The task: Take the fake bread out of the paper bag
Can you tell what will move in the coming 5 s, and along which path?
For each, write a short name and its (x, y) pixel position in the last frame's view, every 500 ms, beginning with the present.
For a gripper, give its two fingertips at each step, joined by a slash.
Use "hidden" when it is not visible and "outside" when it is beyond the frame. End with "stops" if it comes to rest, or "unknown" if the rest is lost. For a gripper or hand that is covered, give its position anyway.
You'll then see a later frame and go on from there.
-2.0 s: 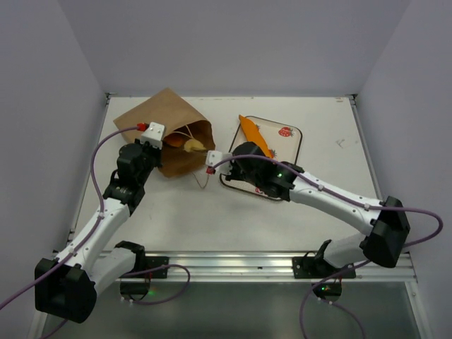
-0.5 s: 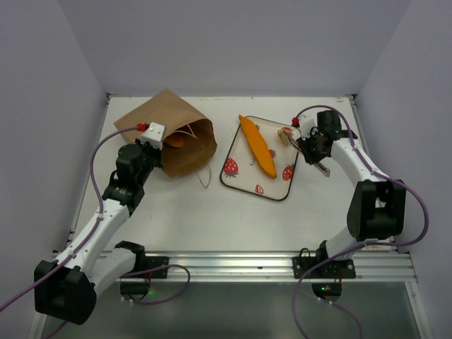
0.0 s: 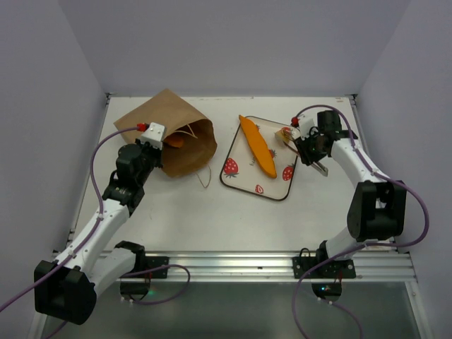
brown paper bag: (169, 132) (169, 132) (169, 132) (170, 133) (172, 134) (174, 136) (175, 137) (175, 138) (175, 138) (175, 137) (177, 140)
metal tongs: (306, 156) (304, 154) (302, 151) (294, 147) (267, 149) (228, 156) (203, 161) (202, 163) (198, 160) (196, 158) (200, 158)
robot's right gripper: (303, 161)/(310, 157) (302, 158)/(310, 153) (302, 156)/(310, 151) (299, 153)/(308, 147) (261, 168)/(265, 159) (221, 178)/(222, 168) (212, 169)/(212, 159) (211, 169)/(211, 159) (208, 166)/(207, 157) (205, 162)/(205, 156) (208, 163)/(209, 157)

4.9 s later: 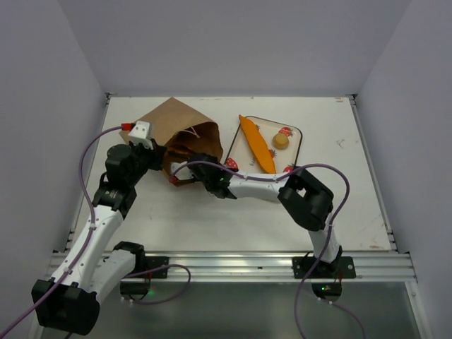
brown paper bag: (175, 138) (183, 143) (186, 143) (187, 142) (184, 139) (184, 135) (182, 131) (180, 127) (179, 128) (179, 133) (179, 134)
braided bread: (170, 146) (176, 150) (178, 150) (181, 150) (185, 157) (202, 162) (224, 161) (247, 153) (266, 145) (272, 143) (270, 145)
flat oval bread: (174, 141) (178, 143) (180, 143) (180, 142) hidden (177, 129) (175, 126) (172, 122) (171, 123) hidden hidden
metal tongs: (198, 157) (204, 160) (206, 161) (212, 162) (222, 167) (242, 173) (267, 175) (287, 172) (296, 165) (291, 158) (287, 159)
robot's left gripper: (165, 146)/(166, 146) (167, 146)/(167, 146) (170, 145)/(170, 145) (171, 144)/(171, 144) (167, 143)/(167, 143) (166, 136)/(166, 136) (165, 133)/(165, 133) (163, 126)/(163, 126) (162, 126)/(162, 126) (162, 137)/(162, 137) (164, 139)/(164, 139)
robot's right gripper: (207, 163)/(207, 156) (213, 165)/(214, 159) (215, 169)/(216, 162) (220, 168)/(221, 161) (234, 174)/(236, 166) (258, 182)/(260, 174) (286, 184)/(288, 177) (301, 186)/(305, 179) (316, 182)/(320, 176) (306, 175)/(311, 170) (300, 177)/(304, 172)

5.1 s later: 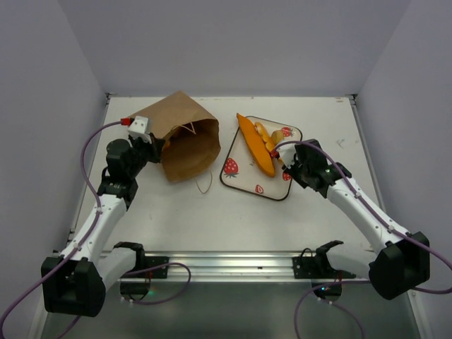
brown paper bag: (179, 134) (179, 134) (179, 134) (179, 134) (182, 135) (185, 137) stops
ring-shaped bread: (159, 141) (159, 141) (159, 141) (159, 141) (161, 141) (163, 143) (166, 146) (166, 148) hidden hidden hidden
metal tongs: (287, 160) (287, 161) (289, 158) (290, 155) (256, 165) (229, 166) (212, 158) (210, 159) (210, 160) (209, 160) (206, 162)
robot's left gripper: (164, 139)/(164, 139) (164, 139)/(164, 139) (164, 139)/(164, 139) (164, 139)/(164, 139) (166, 140)/(166, 140) (171, 140)/(171, 140) (172, 140)/(172, 140) (174, 142)/(174, 142) (176, 146)/(176, 146) stops
robot's right gripper: (300, 177)/(304, 172) (299, 179)/(306, 171) (301, 175)/(309, 167) (296, 172)/(303, 164) (261, 175)/(264, 166) (225, 173)/(230, 168) (207, 162)/(212, 160) (204, 163)/(209, 162) (203, 163)/(209, 163) (201, 163)/(207, 164) (200, 165)/(205, 165)

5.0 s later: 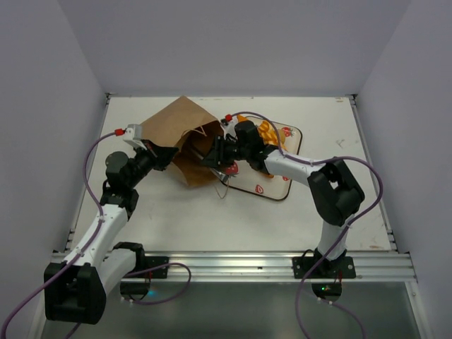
brown paper bag: (186, 139) (185, 140) (186, 141) (184, 138) (181, 136) (178, 134) stops
flat oval bread: hidden hidden hidden (177, 144) (190, 150) (212, 145) (237, 158) (246, 168) (250, 174) (252, 179) (252, 179)
metal tongs: (206, 162) (206, 162) (212, 156) (219, 157) (235, 157) (262, 156) (287, 169) (295, 177) (298, 181) (300, 184) (303, 171)
robot's left gripper: (177, 147)/(177, 147) (177, 148)/(177, 148) (176, 148)/(176, 148) (174, 144)/(174, 144) (170, 140)/(170, 140) (166, 137)/(166, 137) (162, 138)/(162, 138) stops
robot's right gripper: (200, 164)/(205, 165) (201, 164)/(205, 165) (207, 159)/(211, 159) (215, 161)/(219, 161) (234, 160)/(238, 160) (261, 163)/(264, 161) (291, 176)/(295, 173) (298, 191)/(301, 188) (299, 193)/(303, 189) (301, 190)/(307, 186) (303, 179)/(309, 174)

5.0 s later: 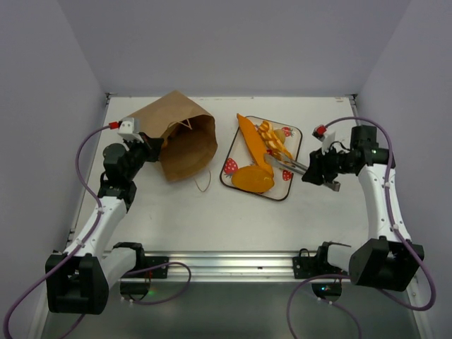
brown paper bag: (175, 134) (178, 136) (181, 140) (183, 142) (184, 146) (184, 146) (184, 146) (184, 146) (184, 145) (184, 144) (183, 140)
ring-shaped bread: (157, 139) (158, 141) (162, 146) (163, 148) (165, 152) (166, 154) (166, 154) (167, 156) (169, 157) (172, 159) (179, 163)
metal tongs: (303, 170) (275, 165) (224, 176) (210, 180) (200, 178) (198, 177) (196, 176) (194, 175) (196, 172) (198, 170) (209, 172)
robot's left gripper: (162, 138)/(162, 138) (165, 138)/(165, 138) (167, 141)/(167, 141) (169, 144)/(169, 144) (167, 142)/(167, 142) (167, 144)/(167, 144) (167, 144)/(167, 144) stops
robot's right gripper: (303, 178)/(309, 173) (275, 173)/(279, 167) (227, 182)/(229, 175) (205, 185)/(207, 177) (202, 179)/(203, 171) (201, 182)/(202, 173) (198, 178)/(199, 168) (194, 177)/(195, 168) (194, 176)/(195, 168) (203, 177)/(204, 169) (217, 180)/(218, 172)

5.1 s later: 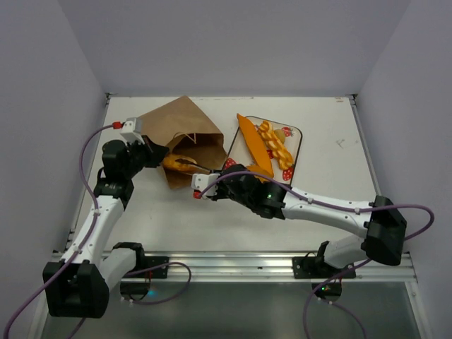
brown paper bag: (183, 140) (182, 136) (180, 134) (178, 133) (175, 133) (172, 135) stops
ring-shaped bread: (179, 163) (186, 169) (197, 167) (218, 156) (254, 128) (259, 129) (265, 136) (272, 136) (273, 136) stops
metal tongs: (210, 172) (224, 177) (236, 176) (256, 168) (288, 147) (295, 147) (300, 154) (308, 156) (311, 156) (315, 155) (320, 153)
robot's left gripper: (168, 148)/(168, 148) (166, 141)/(166, 141) (165, 141)/(165, 141) (163, 141)/(163, 141) (160, 140)/(160, 140) (160, 146)/(160, 146) stops
robot's right gripper: (218, 181)/(219, 172) (233, 185)/(234, 177) (246, 183)/(248, 175) (256, 176)/(260, 169) (284, 157)/(290, 151) (295, 154)/(301, 151) (299, 162)/(305, 160) (307, 164)/(312, 164) (309, 163)/(314, 164) (312, 162)/(318, 163) (319, 160)/(325, 162)

